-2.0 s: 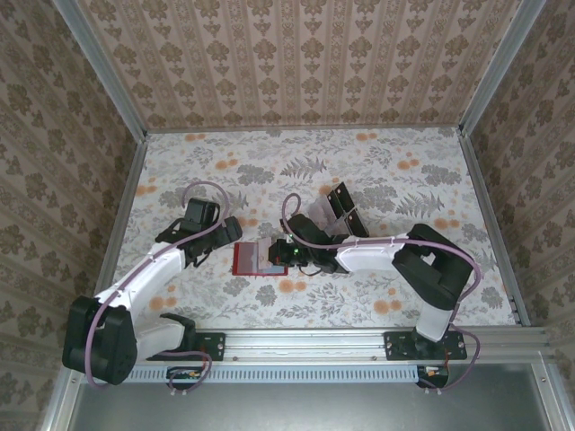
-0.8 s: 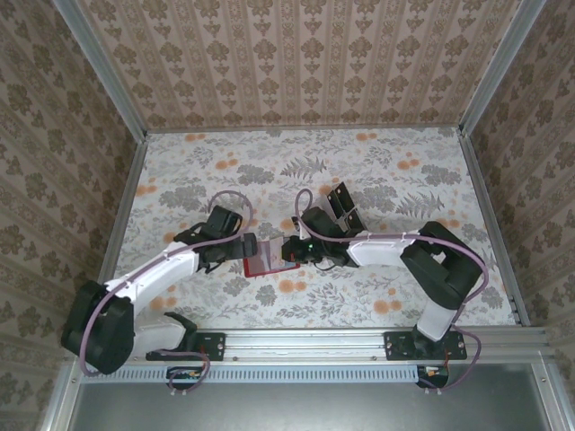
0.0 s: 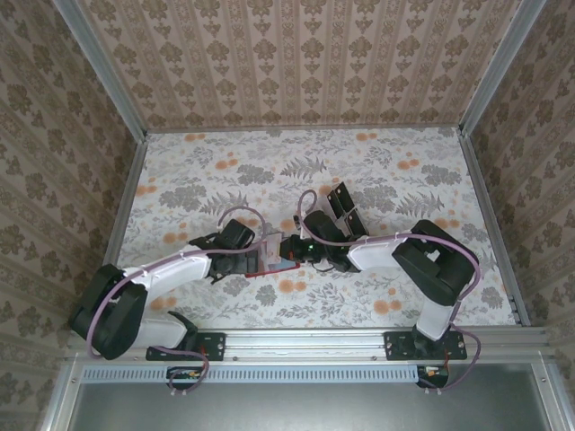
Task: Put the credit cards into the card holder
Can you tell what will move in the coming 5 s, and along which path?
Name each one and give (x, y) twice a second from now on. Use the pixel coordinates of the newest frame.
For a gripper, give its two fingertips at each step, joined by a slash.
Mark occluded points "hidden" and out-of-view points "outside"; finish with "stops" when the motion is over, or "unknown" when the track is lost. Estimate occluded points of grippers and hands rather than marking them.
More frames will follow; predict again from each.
pale pink credit card: (274, 249) (274, 249) (273, 249) (271, 250) (269, 251) (269, 254) (268, 256) (266, 257) stops
robot's right gripper: (277, 246)/(277, 246) (277, 246)/(278, 246) (276, 246)/(277, 246) (274, 248)/(275, 248) (272, 250)/(272, 250) (273, 253)/(273, 253) (271, 255)/(271, 255) (269, 256)/(270, 256) stops

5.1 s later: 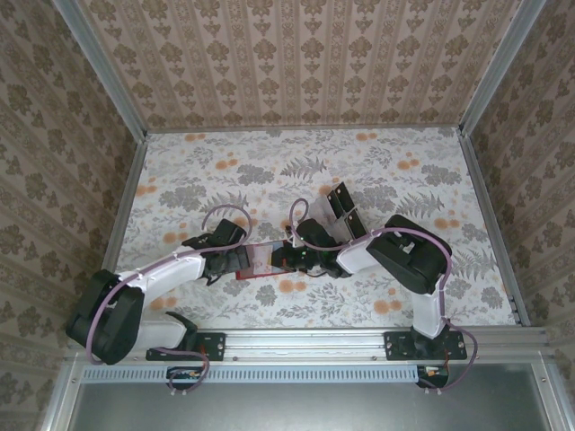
pale pink credit card: (262, 260) (261, 260) (258, 260) (259, 261) (261, 262) (261, 263) (259, 263) (251, 263) stops
robot's left gripper: (211, 262)/(241, 253) (211, 262)/(241, 253) (212, 262)/(242, 253) (211, 255)/(240, 244) (221, 254)/(247, 241) (230, 254)/(254, 240) (234, 254)/(257, 238) (234, 254)/(257, 238) (234, 254)/(256, 238) (229, 253)/(251, 236) (229, 252)/(251, 235)

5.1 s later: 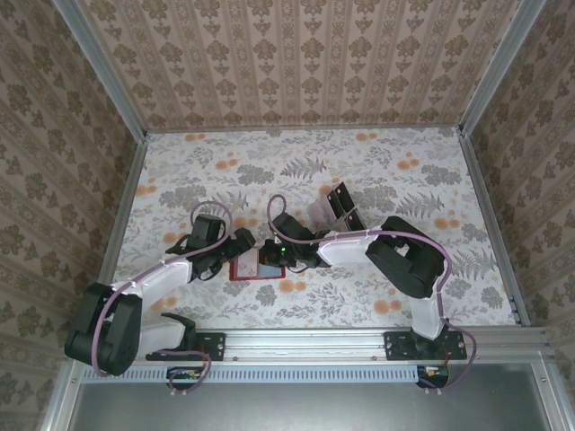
red card holder: (257, 263) (257, 263) (256, 263) (255, 263) (255, 263) (254, 263) (254, 263) (254, 263) (260, 262) (265, 260) (270, 259)
robot's left gripper: (229, 252)/(251, 235) (229, 251)/(251, 234) (230, 251)/(251, 234) (230, 252)/(252, 235) (230, 251)/(252, 234) (230, 251)/(252, 234) (230, 252)/(252, 234) (230, 251)/(252, 233) (232, 231)/(253, 214) (222, 236)/(245, 220) (220, 247)/(243, 231)
robot's right gripper: (257, 254)/(258, 254) (253, 254)/(254, 254) (250, 256)/(251, 256) (244, 257)/(245, 257) (248, 256)/(249, 256) (249, 258)/(249, 258) (244, 258)/(244, 258) (244, 258)/(244, 258) (249, 249)/(257, 250) (260, 259)/(269, 259) (279, 248)/(287, 248)

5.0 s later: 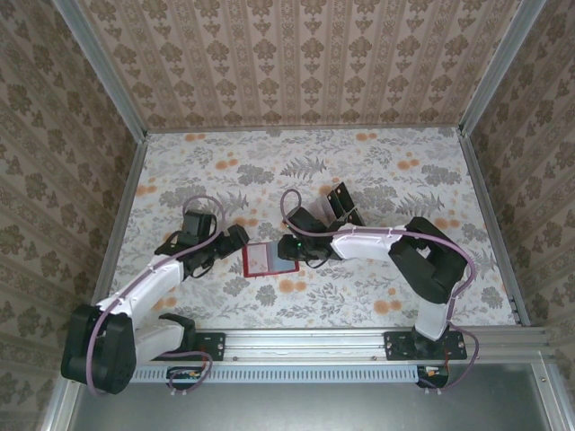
robot's left gripper: (220, 247)/(243, 231) (217, 249)/(242, 235) (223, 252)/(249, 240) (224, 254)/(251, 242) (217, 250)/(244, 237) (220, 250)/(247, 238) (226, 261)/(253, 253) (233, 264)/(260, 259) (242, 260)/(269, 255) stops
robot's right gripper: (279, 248)/(287, 248) (269, 243)/(282, 242) (273, 245)/(286, 242) (267, 249)/(280, 247) (272, 249)/(286, 248) (267, 245)/(280, 242) (260, 247)/(273, 247) (257, 244)/(269, 246) (257, 244)/(269, 246) (257, 243)/(269, 246) (265, 243)/(277, 246)

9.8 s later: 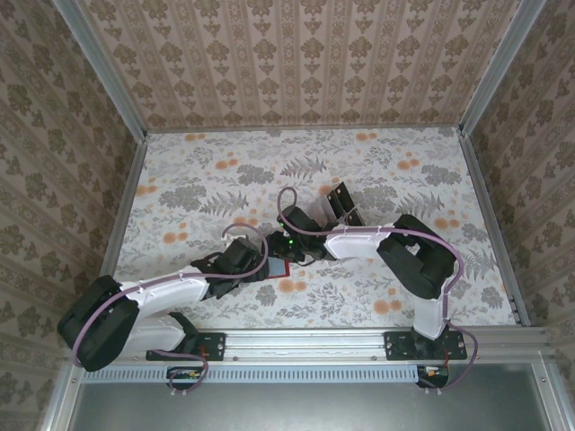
red card holder: (261, 263) (261, 263) (259, 266) (258, 269) (252, 272) (248, 275) stops
pale pink credit card: hidden hidden hidden (243, 271) (238, 275) (234, 277) stops
robot's left gripper: (236, 262)/(264, 258) (236, 262)/(265, 258) (221, 265)/(250, 257) (206, 275)/(234, 261) (206, 275)/(234, 261) (201, 269)/(228, 252) (199, 271)/(226, 254) (193, 270)/(220, 253) (199, 267)/(225, 249) (205, 262)/(232, 246) (211, 257)/(238, 242)
robot's right gripper: (261, 247)/(273, 250) (256, 247)/(268, 250) (252, 249)/(264, 252) (249, 254)/(261, 257) (242, 256)/(254, 258) (241, 257)/(253, 260) (234, 258)/(246, 260) (229, 256)/(241, 259) (245, 238)/(259, 239) (267, 249)/(280, 247) (288, 241)/(289, 241)

